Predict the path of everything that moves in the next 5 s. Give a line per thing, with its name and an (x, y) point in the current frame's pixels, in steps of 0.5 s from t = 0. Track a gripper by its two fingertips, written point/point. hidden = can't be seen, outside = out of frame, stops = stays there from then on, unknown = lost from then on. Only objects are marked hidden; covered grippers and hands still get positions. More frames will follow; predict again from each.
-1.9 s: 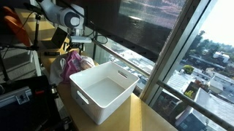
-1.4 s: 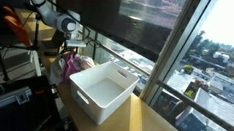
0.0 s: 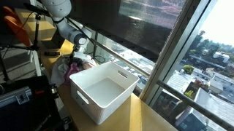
pink cloth: (72, 74) (74, 69) (81, 53) (90, 34) (106, 32) (116, 50) (109, 77) (103, 91) stops
light grey cloth: (60, 71) (61, 70) (67, 57) (76, 42) (90, 41) (100, 58) (98, 77) (96, 87) stops
gripper: (72, 70)/(69, 69) (71, 63)/(71, 63) (73, 46)/(73, 45) (83, 23)/(82, 23) (104, 12)/(102, 12) (111, 39)/(109, 39) (112, 48)/(105, 48) (104, 43)/(91, 43) (91, 48)/(79, 50) (92, 58)/(82, 60) (89, 70)/(80, 71)

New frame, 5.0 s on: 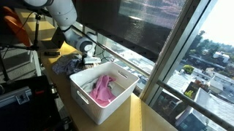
peach cloth: (90, 67) (90, 67) (93, 58) (96, 48) (99, 39) hidden hidden hidden (120, 20) (114, 42) (110, 72)
lavender plaid garment: (72, 67) (72, 67) (75, 63) (78, 58) (82, 53) (90, 41) (97, 29) (102, 31) (104, 49) (100, 65) (96, 78)
gripper: (89, 70)/(80, 71) (86, 71)/(81, 71) (83, 63)/(83, 63) (87, 54)/(87, 54) (96, 34)/(96, 34) (105, 14)/(105, 14) outside outside (118, 9)/(118, 9) (111, 41)/(111, 41) (110, 56)/(105, 56)

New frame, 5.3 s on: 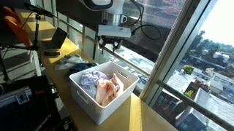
red radish plush with green leaves: hidden hidden hidden hidden hidden hidden hidden hidden hidden (91, 61) (109, 57)
gripper: (113, 54)/(103, 54) (98, 53)/(85, 53) (87, 68)/(75, 68) (81, 74)/(70, 75) (79, 76)/(67, 78) (80, 75)/(69, 78) (83, 79)/(72, 82) (81, 82)/(74, 83) (79, 78)/(77, 79) (89, 58)/(87, 59) (109, 50)/(107, 51)

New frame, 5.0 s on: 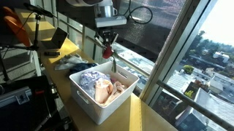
red radish plush with green leaves: (109, 57) (108, 71) (107, 77) (106, 79) stops
dark teal garment: (82, 70) (82, 70) (82, 70) (82, 70) (82, 70) (82, 70) (82, 70) (82, 70) (82, 70) (83, 68) (89, 59)
gripper: (109, 50)/(107, 51) (113, 54)/(105, 55) (106, 52)/(93, 54) (91, 60)/(79, 61) (83, 72)/(71, 73) (78, 78)/(66, 80) (76, 80)/(67, 82) (72, 82)/(69, 82) (71, 82)/(71, 82) (79, 65)/(79, 65) (94, 46)/(94, 46)

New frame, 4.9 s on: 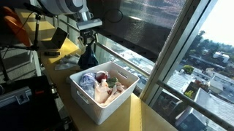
dark teal garment: (88, 60) (94, 58) (100, 48) (106, 37) (113, 55) (107, 75) (103, 83) stops
gripper: (92, 48)/(92, 48) (105, 41)/(105, 41) (115, 14)/(115, 14) outside (132, 11)/(132, 11) (112, 45)/(111, 45) (109, 46)/(100, 48) (92, 50)/(78, 53) (75, 62)/(61, 64) (73, 71)/(60, 73) (76, 77)/(64, 79)

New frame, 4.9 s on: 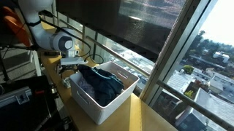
small white plush toy: (67, 83) (67, 83) hidden hidden hidden (99, 54) (103, 65) (105, 75) stops
gripper: (75, 75)/(63, 77) (78, 80)/(66, 82) (80, 80)/(71, 81) (79, 79)/(78, 79) (82, 68)/(81, 68) (98, 49)/(97, 50) (113, 60)/(112, 60) (100, 79)/(99, 79) (101, 86)/(99, 86) (108, 76)/(99, 75) (103, 54)/(92, 55)

